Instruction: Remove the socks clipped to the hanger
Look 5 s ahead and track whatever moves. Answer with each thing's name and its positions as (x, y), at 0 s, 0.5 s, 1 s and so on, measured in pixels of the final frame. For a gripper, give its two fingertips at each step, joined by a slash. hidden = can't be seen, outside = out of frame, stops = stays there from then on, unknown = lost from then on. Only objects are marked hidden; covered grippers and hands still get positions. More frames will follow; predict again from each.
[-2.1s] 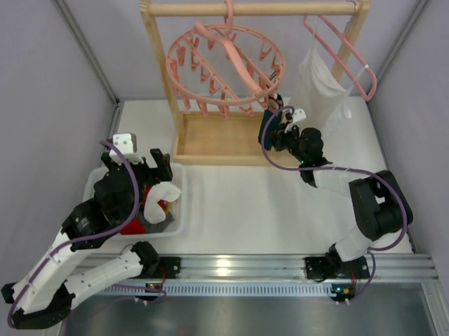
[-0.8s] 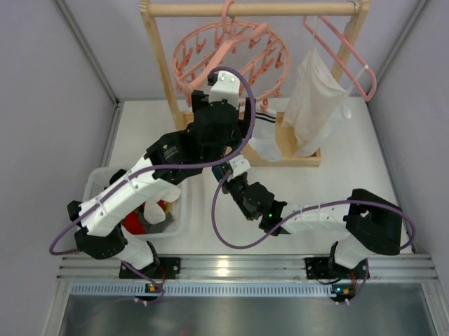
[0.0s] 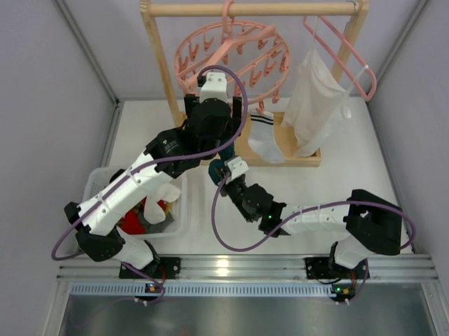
dark teal sock: (222, 150) (222, 152) (219, 155) (224, 167) (229, 197) (204, 200) (142, 204) (123, 207) hidden hidden (112, 200)
white sock with black stripes: (264, 138) (258, 131) (268, 130) (259, 130) (268, 128) (267, 130) (274, 118) (269, 125) (274, 120) stops
robot's left gripper: (205, 114)/(234, 115) (210, 111)/(232, 111) (221, 110)/(231, 110) (223, 110)/(230, 110) (219, 111)/(238, 113) (184, 126)/(211, 131) (128, 137)/(155, 133) (118, 140)/(146, 135) (145, 143)/(173, 143) (167, 162)/(193, 167) (171, 181)/(196, 187)
robot's right gripper: (215, 166)/(215, 166) (212, 170)/(213, 169) (209, 174)/(209, 173) (217, 184)/(218, 184) (229, 189)/(229, 189) (203, 193)/(204, 193) (135, 203)/(135, 202) (141, 225)/(143, 201) (199, 182)/(212, 159) (264, 153)/(286, 145) (268, 132)/(288, 123)

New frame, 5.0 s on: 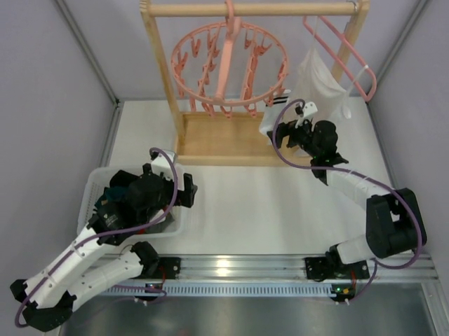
dark teal sock: (112, 200) (112, 200) (112, 200) hidden (119, 206) (119, 206) hidden hidden hidden hidden hidden
white sock with black stripes: (274, 117) (268, 117) (264, 126) (262, 142) (239, 150) (231, 150) hidden hidden (226, 154) (227, 157) (239, 177)
robot's left gripper: (171, 181)/(196, 187) (171, 182)/(197, 189) (171, 182)/(197, 188) (167, 164)/(194, 166) (177, 115)/(208, 114) (206, 116)/(237, 119) (215, 116)/(243, 119) (219, 116)/(243, 117) (224, 116)/(243, 117) (228, 111)/(234, 112) (227, 112)/(238, 112)
robot's right gripper: (268, 132)/(288, 123) (255, 126)/(265, 117) (257, 126)/(258, 126) (257, 142)/(257, 142) (238, 160)/(238, 160) (226, 164)/(227, 163) (225, 164)/(226, 164) (224, 166)/(224, 166) (220, 169)/(220, 169) (219, 171)/(219, 170) (231, 183)/(232, 183)

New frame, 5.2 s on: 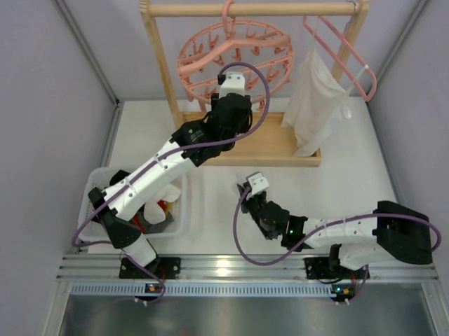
white sock with black stripes: (243, 183) (243, 186) (200, 187) (146, 191) (136, 191) (140, 192) (144, 193) stops
robot's left gripper: (226, 115)/(242, 116) (182, 131)/(213, 132) (123, 159)/(152, 155) (94, 173)/(121, 160) (88, 177)/(115, 162) (130, 160)/(158, 153) (132, 156)/(156, 150) (139, 164)/(166, 164) (132, 172)/(160, 173) (131, 175)/(159, 177) (131, 176)/(159, 177)
robot's right gripper: (238, 183)/(239, 183) (243, 182)/(244, 181) (198, 183)/(199, 182) (132, 184)/(132, 184) (143, 206)/(151, 184) (207, 164)/(228, 149) (295, 147)/(325, 146) (323, 164)/(355, 163) (335, 170)/(368, 170) (339, 173)/(372, 173) (339, 173)/(372, 173)

